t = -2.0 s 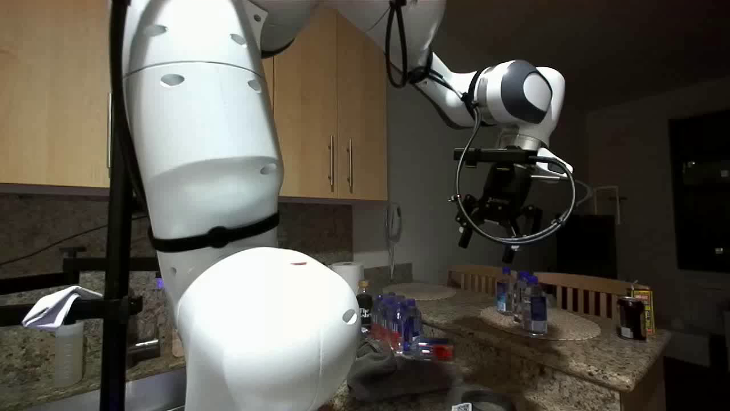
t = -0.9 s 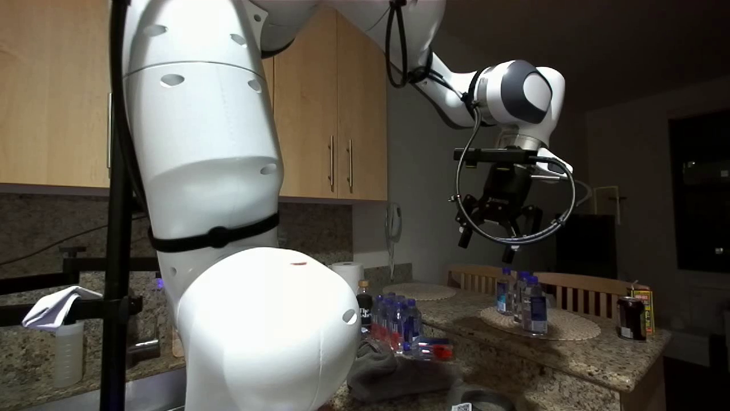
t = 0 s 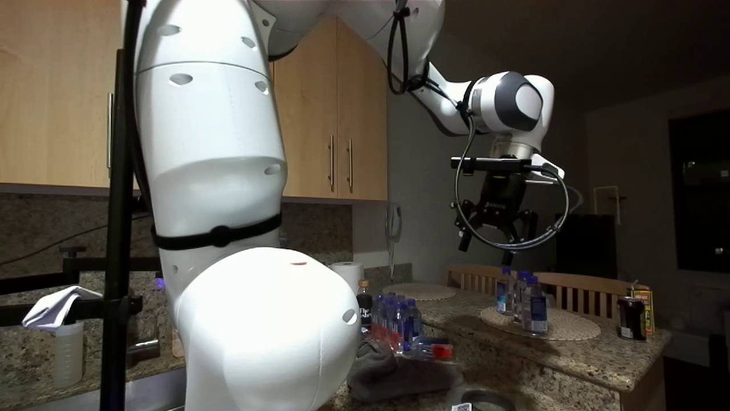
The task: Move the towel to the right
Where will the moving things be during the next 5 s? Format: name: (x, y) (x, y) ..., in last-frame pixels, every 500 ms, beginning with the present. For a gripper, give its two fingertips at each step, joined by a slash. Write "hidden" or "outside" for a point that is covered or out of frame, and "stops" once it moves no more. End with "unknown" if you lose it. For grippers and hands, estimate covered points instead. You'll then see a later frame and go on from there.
gripper: (504, 265)/(465, 252) (499, 270)/(462, 259) (468, 279)/(435, 270) (444, 286)/(417, 280) (434, 303)/(407, 300) (434, 304)/(407, 300) (415, 313)/(388, 309) (392, 330)/(364, 326) (383, 345)/(356, 342) (383, 352)/(355, 350) (375, 361)/(353, 360)

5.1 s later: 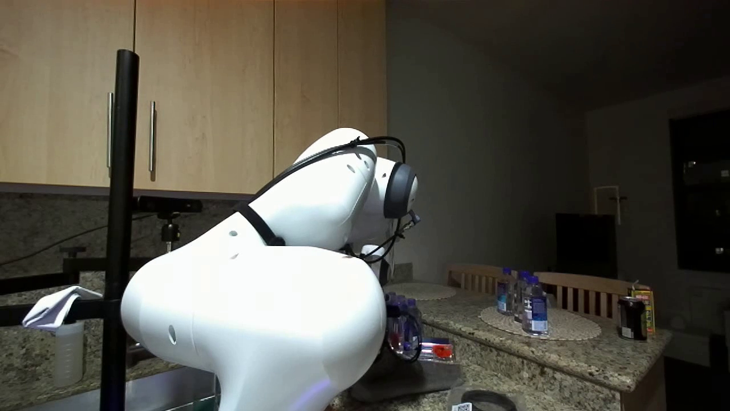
grey towel: (396, 374) (396, 374) (396, 374) (396, 374) (396, 374) (396, 374) (396, 374) (394, 371) (391, 359) (393, 347) (399, 337)
gripper: (374, 362)/(355, 361) (394, 340)/(368, 342) (400, 333)/(375, 337) (393, 344)/(367, 347) (392, 351)/(366, 355) (386, 358)/(373, 360) (378, 359)/(376, 359) (373, 347)/(370, 347) (373, 317)/(370, 317) (379, 292)/(377, 292) (398, 282)/(396, 282)

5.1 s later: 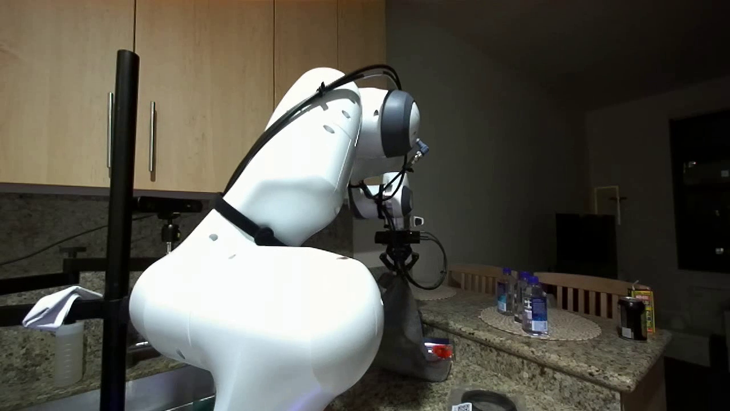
grey towel: (399, 336) (418, 331) (434, 336) (444, 343) (454, 351) (465, 358) (479, 365) (495, 371) (508, 374) (516, 378) (532, 381)
gripper: (401, 281)/(399, 281) (421, 272)/(419, 272) (438, 275)/(436, 275) (460, 296)/(457, 295) (473, 300)/(470, 299) (486, 308)/(482, 307) (500, 321)/(497, 320) (518, 333)/(515, 332) (541, 328)/(538, 326) (539, 342)/(536, 340) (557, 352)/(553, 349)

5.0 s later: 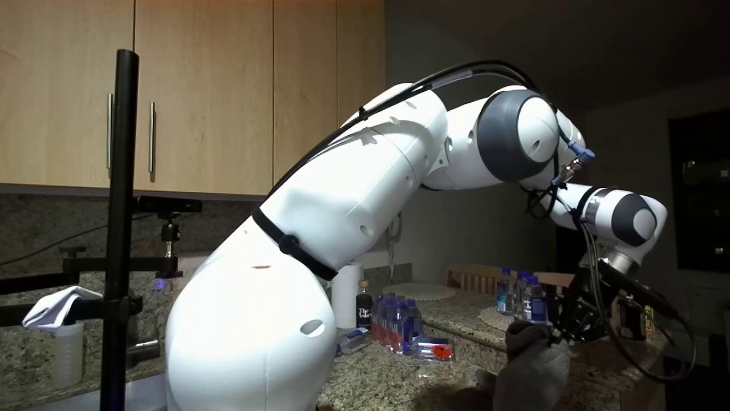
grey towel: (532, 381) (523, 399) (512, 404) (509, 404) (506, 403) (500, 402) stops
gripper: (557, 352)/(553, 349) (612, 358)/(585, 344) (635, 355)/(588, 332) (600, 344)/(559, 327) (541, 295)/(506, 291) (510, 283)/(473, 285) (502, 273)/(462, 281) (505, 271)/(465, 279) (505, 274)/(471, 277) (507, 277)/(477, 275) (491, 278)/(461, 270)

